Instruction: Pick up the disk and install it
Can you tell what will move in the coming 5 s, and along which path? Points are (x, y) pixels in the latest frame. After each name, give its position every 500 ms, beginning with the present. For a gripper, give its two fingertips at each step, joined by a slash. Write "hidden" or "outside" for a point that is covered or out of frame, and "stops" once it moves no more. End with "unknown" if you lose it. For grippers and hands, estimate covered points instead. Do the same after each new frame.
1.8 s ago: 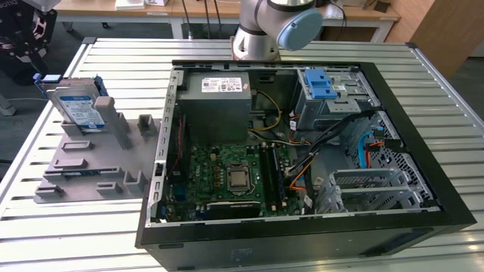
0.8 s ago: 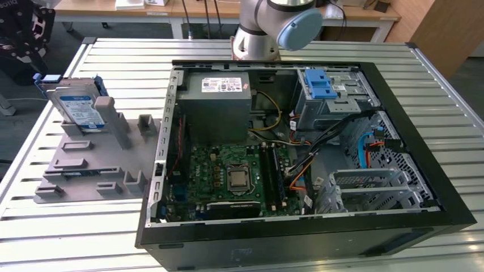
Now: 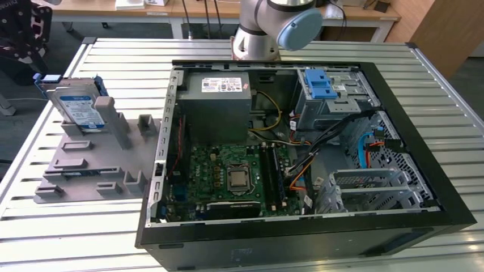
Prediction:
gripper: (43, 72)/(42, 72) (43, 73)/(43, 73) (43, 74)/(43, 74) (43, 74)/(43, 74) (43, 74)/(43, 75) (43, 75)/(43, 75) (44, 74)/(44, 74) (48, 72)/(48, 73) (49, 75)/(47, 78) (51, 72)/(44, 82) (53, 68)/(42, 86)

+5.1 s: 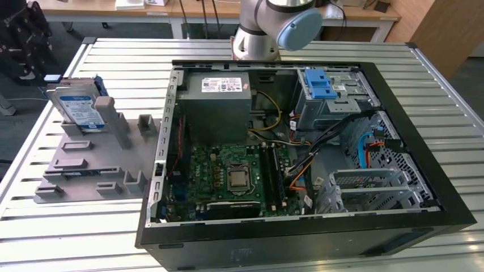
gripper: (53, 68)/(43, 86) (56, 69)/(45, 88) (57, 71)/(46, 91) (57, 75)/(46, 94) (59, 76)/(48, 94) (60, 78)/(49, 97) (61, 80)/(50, 97) (62, 83)/(52, 99) (63, 85)/(53, 101) stops

